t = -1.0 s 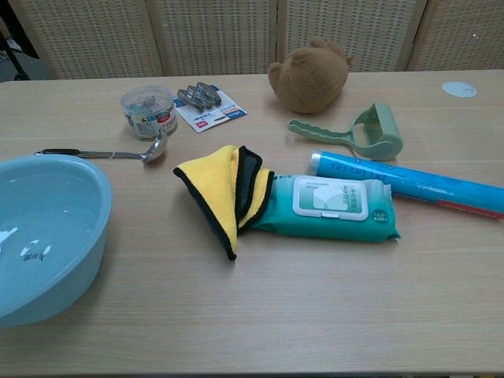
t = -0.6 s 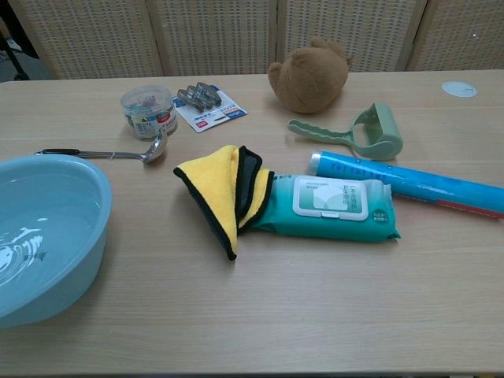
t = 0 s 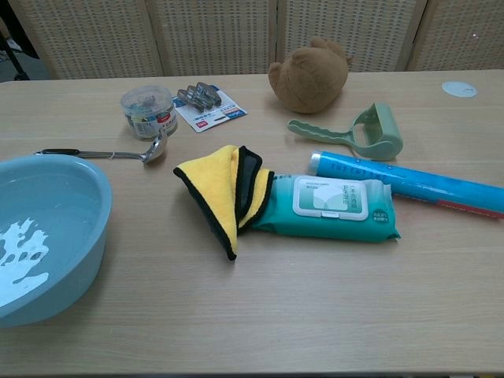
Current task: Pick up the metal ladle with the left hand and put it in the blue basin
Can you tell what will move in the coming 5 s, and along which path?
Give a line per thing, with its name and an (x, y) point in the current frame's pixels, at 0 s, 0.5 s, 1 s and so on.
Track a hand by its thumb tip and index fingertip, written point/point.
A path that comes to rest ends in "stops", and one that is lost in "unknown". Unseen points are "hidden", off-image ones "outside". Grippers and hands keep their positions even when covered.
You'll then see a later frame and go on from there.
metal ladle with black handle: (107, 154) (107, 154) (107, 154) (107, 154) (107, 154) (107, 154) (113, 146) (101, 76) (33, 104) (8, 155) (24, 180)
left robot hand: outside (0, 113)/(19, 93) (37, 139)/(53, 120) (55, 148)/(63, 138) (58, 157)/(68, 147) (67, 158)/(74, 154) (71, 143)/(76, 137) (50, 72)/(56, 63) outside outside outside

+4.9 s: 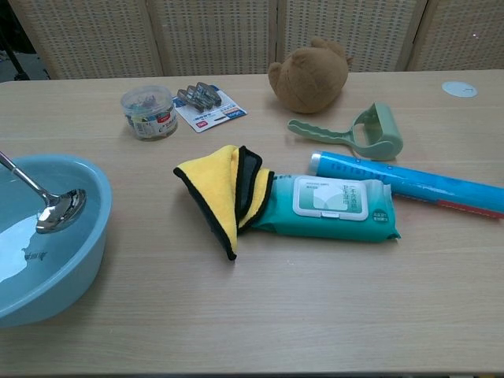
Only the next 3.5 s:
metal ladle with black handle: (24, 177) (24, 191) (24, 191) (23, 194) (26, 190) (17, 175) (2, 176) (1, 193)

